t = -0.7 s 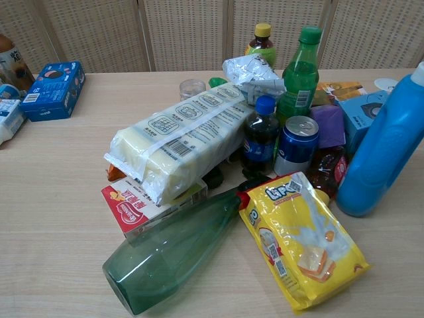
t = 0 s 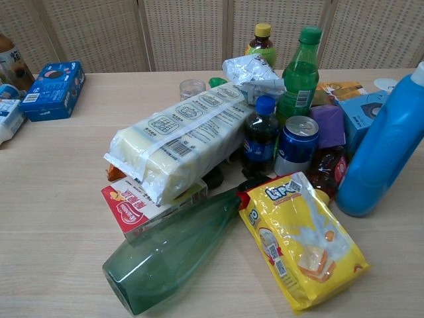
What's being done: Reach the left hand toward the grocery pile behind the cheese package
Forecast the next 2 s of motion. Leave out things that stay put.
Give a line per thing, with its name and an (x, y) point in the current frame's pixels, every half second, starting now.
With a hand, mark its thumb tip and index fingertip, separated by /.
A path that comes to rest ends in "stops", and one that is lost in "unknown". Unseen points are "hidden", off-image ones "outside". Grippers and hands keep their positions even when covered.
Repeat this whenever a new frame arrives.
left robot hand: outside (50, 127)/(115, 83) (102, 140)/(163, 111) (122, 144)/(164, 122) (123, 136)/(146, 126)

